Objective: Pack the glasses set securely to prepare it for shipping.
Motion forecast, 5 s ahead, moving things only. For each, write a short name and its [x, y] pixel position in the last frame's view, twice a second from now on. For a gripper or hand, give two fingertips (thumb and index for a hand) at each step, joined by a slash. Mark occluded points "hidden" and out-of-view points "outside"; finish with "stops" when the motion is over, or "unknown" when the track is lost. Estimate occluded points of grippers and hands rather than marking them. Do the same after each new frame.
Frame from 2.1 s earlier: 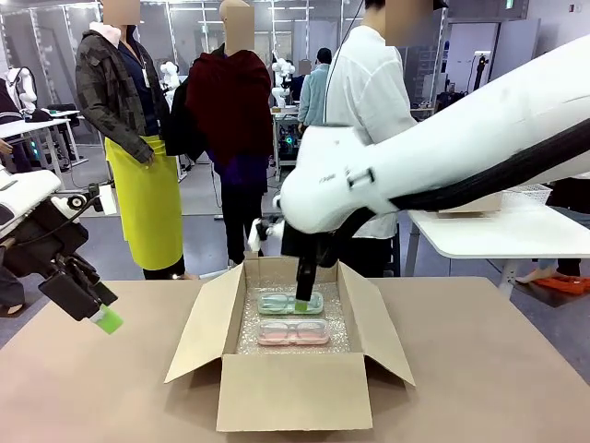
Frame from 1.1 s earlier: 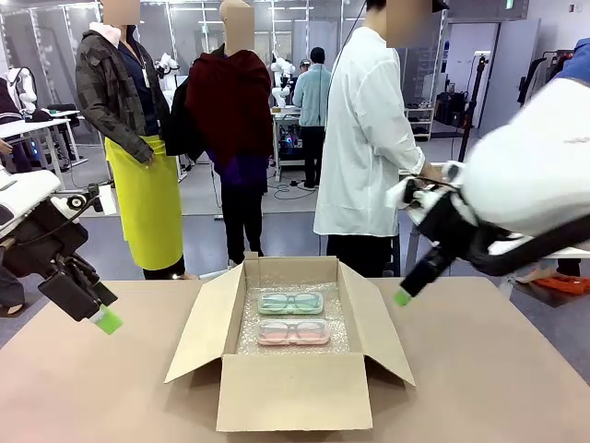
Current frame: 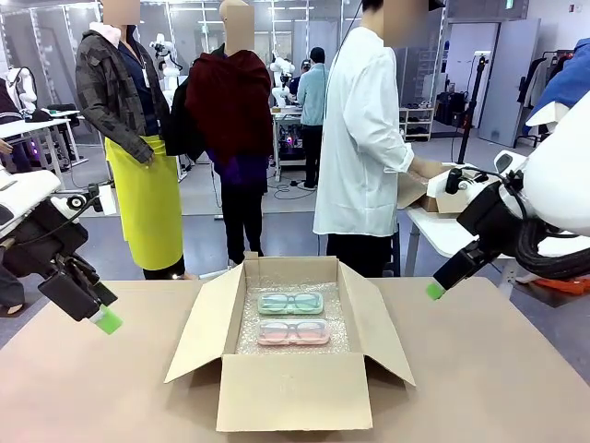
hand on the left: [454, 167]/[451, 177] [431, 199]/[420, 209] stops
robot's left gripper: [115, 327]/[114, 303] [115, 327]/[114, 303] [115, 327]/[114, 303] [115, 327]/[114, 303] [109, 301]/[102, 286] [127, 269]/[120, 279] [151, 276]/[146, 296] [165, 293]/[159, 318] [168, 296]/[162, 322] [172, 296]/[166, 321] [186, 297]/[179, 323]

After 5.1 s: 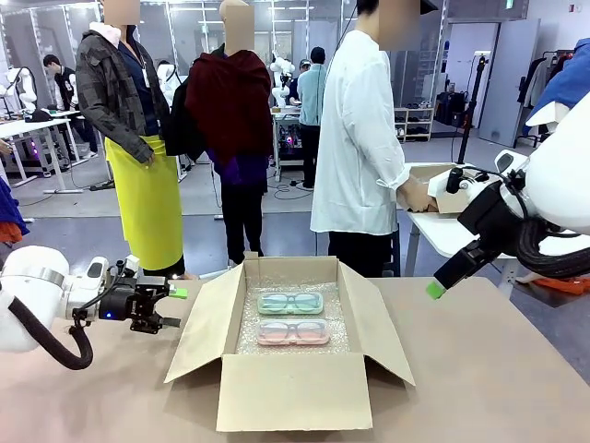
open cardboard box with glasses cases: [291, 338] [291, 338] [291, 338] [285, 338] [265, 343] [244, 348] [217, 351] [164, 348] [111, 345] [89, 344] [89, 344]
green glasses case: [290, 303] [290, 303] [290, 303] [287, 304] [272, 308] [256, 312] [233, 315] [183, 313] [133, 311] [112, 310] [112, 310]
pink glasses case: [293, 332] [293, 332] [293, 332] [290, 333] [271, 339] [253, 344] [228, 347] [175, 345] [121, 342] [100, 341] [100, 341]
open cardboard box with bubble wrap: [455, 190] [455, 190] [455, 190] [455, 190] [455, 190] [455, 190] [455, 189] [451, 181] [447, 173] [420, 185] [379, 210]
hand on the left: [434, 198]/[424, 210] [434, 198]/[424, 210] [434, 198]/[424, 210] [434, 198]/[424, 210] [434, 198]/[424, 210] [434, 198]/[424, 210] [433, 196]/[423, 208] [430, 185]/[420, 196] [426, 173]/[416, 185] [378, 189]/[372, 202] [300, 222]/[300, 239]
hand on the right: outside outside outside outside outside outside outside outside [438, 133]/[441, 146] [429, 154]/[434, 165] [414, 190]/[424, 198]
robot's left gripper: [188, 298]/[181, 324] [195, 304]/[189, 330] [197, 307]/[195, 322] [192, 303]/[192, 308] [197, 305]/[197, 306] [194, 306]/[194, 306] [96, 313]/[96, 314] outside outside outside outside

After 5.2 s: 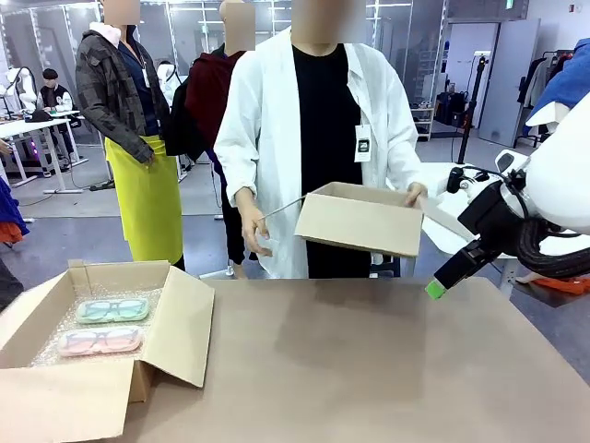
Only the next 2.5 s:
open cardboard box with bubble wrap: [362, 221] [304, 298] [289, 339] stops
hand on the left: [268, 235]/[271, 254] [265, 224]/[250, 239] [256, 256]/[242, 264] [265, 255]/[253, 263] [290, 255]/[280, 262] [305, 256]/[297, 262]
hand on the right: [407, 204]/[419, 210] [342, 245]/[355, 250] [335, 259]/[347, 266] [355, 255]/[358, 261] [367, 241]/[370, 247] [374, 233]/[377, 238]
robot's left gripper: outside outside [44, 218]/[24, 220] [93, 248]/[73, 235] stops

